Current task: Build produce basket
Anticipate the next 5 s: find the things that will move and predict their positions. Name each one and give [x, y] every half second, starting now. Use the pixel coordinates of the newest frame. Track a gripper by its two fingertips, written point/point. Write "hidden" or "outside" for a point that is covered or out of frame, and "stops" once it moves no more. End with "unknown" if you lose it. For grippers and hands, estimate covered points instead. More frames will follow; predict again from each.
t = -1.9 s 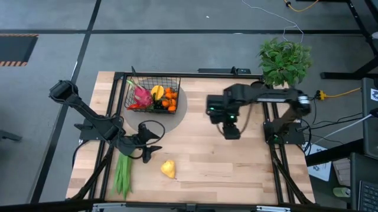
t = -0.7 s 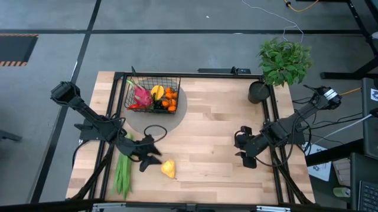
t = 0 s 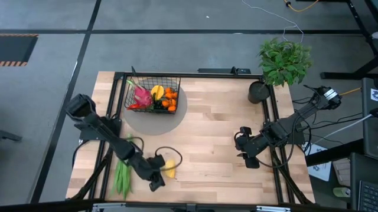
yellow pear: [169, 169] [187, 150] [196, 149] [205, 149] [214, 148] [211, 149] [208, 149] [206, 150] stops
robot's left gripper: [163, 178]/[166, 185] [179, 147]/[184, 153] [185, 140]/[190, 146] [178, 134]/[185, 137] [199, 139]/[205, 145] [198, 147]/[203, 154] [199, 145]/[203, 153] [200, 145]/[205, 152] [198, 148]/[203, 156] [193, 155]/[197, 163] [193, 154]/[197, 162]
robot's right gripper: [237, 156]/[236, 148] [236, 155]/[235, 147] [236, 156]/[235, 147] [235, 154]/[234, 146] [234, 154]/[234, 146] [234, 147]/[236, 141] [221, 143]/[224, 137] [207, 139]/[210, 132] [227, 143]/[230, 136] [219, 150]/[221, 143] [210, 145]/[212, 138]

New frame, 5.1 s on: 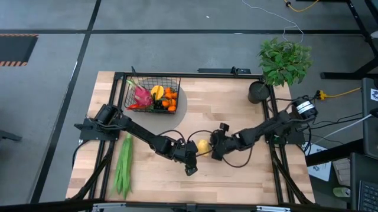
yellow pear: [204, 148] [201, 147] [200, 147] [199, 146] [197, 145] [188, 128] [175, 99] [160, 80] [163, 82] [167, 87] [167, 87]
robot's left gripper: [193, 154]/[197, 162] [192, 154]/[196, 162] [190, 154]/[193, 163] [189, 152]/[192, 161] [185, 150]/[188, 159] [173, 141]/[177, 150] [159, 128]/[164, 137] [147, 114]/[154, 122] [146, 111]/[154, 119] [147, 114]/[155, 121] [149, 117]/[157, 124]
robot's right gripper: [209, 143]/[211, 136] [208, 139]/[210, 131] [208, 154]/[209, 146] [204, 154]/[205, 147] [204, 149]/[204, 149] [203, 141]/[203, 141] [186, 106]/[186, 106] [168, 85]/[168, 85] [167, 82]/[169, 76] [204, 99]/[205, 93] [225, 118]/[226, 111]

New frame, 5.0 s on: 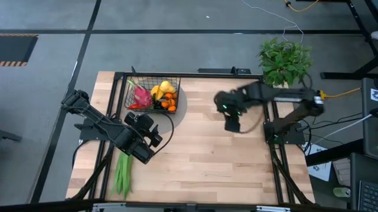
bunch of green pods: [123, 167] [123, 167] [123, 167] [126, 166] [140, 160] [175, 150] [179, 156] [189, 151] [203, 147] stops
robot's left gripper: [149, 117]/[157, 123] [150, 118]/[159, 125] [129, 146]/[135, 154] [106, 156]/[114, 162] [131, 161]/[139, 166] [173, 150]/[177, 155] [154, 163]/[159, 169] [180, 157]/[185, 162] [190, 153]/[193, 163] [166, 151]/[169, 161] [156, 129]/[161, 139]
robot's right gripper: [226, 119]/[227, 112] [240, 140]/[241, 134] [241, 152]/[241, 145] [241, 156]/[241, 149] [241, 156]/[240, 149] [241, 156]/[240, 149] [241, 156]/[240, 149] [241, 156]/[240, 149] [236, 149]/[236, 142] [219, 143]/[221, 137] [216, 142]/[217, 135]

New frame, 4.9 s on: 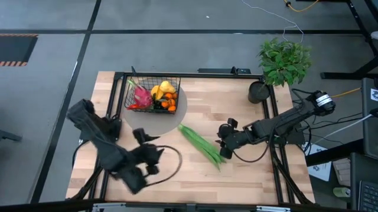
robot's left gripper: [160, 134]/[165, 145] [144, 109]/[151, 116] [153, 108]/[158, 112] [172, 116]/[172, 127] [157, 119]/[155, 129] [149, 121]/[145, 131] stops
robot's right gripper: [216, 141]/[217, 135] [215, 142]/[217, 136] [215, 143]/[217, 137] [216, 144]/[218, 138] [217, 146]/[218, 139] [217, 146]/[218, 139] [210, 145]/[211, 139] [199, 147]/[201, 141] [199, 151]/[201, 142] [197, 150]/[199, 142] [196, 143]/[196, 142]

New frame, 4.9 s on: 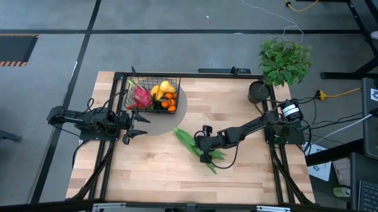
bunch of green pods: [199, 148] [186, 118] [174, 102] [165, 91] [163, 90] [166, 92] [168, 93] stops
robot's right gripper: [196, 146]/[196, 145] [187, 116]/[187, 116] [171, 86]/[171, 86] [164, 84]/[164, 84] [164, 88]/[164, 87] [163, 87]/[164, 83] [163, 82]/[162, 81] [172, 83]/[168, 81] [167, 90]/[166, 84] [159, 92]/[160, 86] [163, 92]/[165, 86]

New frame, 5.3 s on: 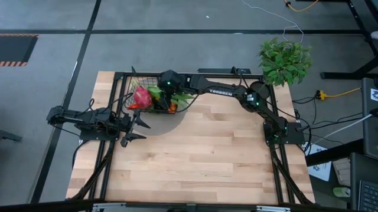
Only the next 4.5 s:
robot's right gripper: [159, 94]/[162, 88] [168, 79]/[173, 73] [172, 96]/[176, 91] [165, 97]/[169, 91] [169, 108]/[172, 102] [165, 105]/[169, 100] [162, 101]/[166, 94] [175, 113]/[177, 106] [201, 122]/[203, 116] [223, 127]/[226, 122]

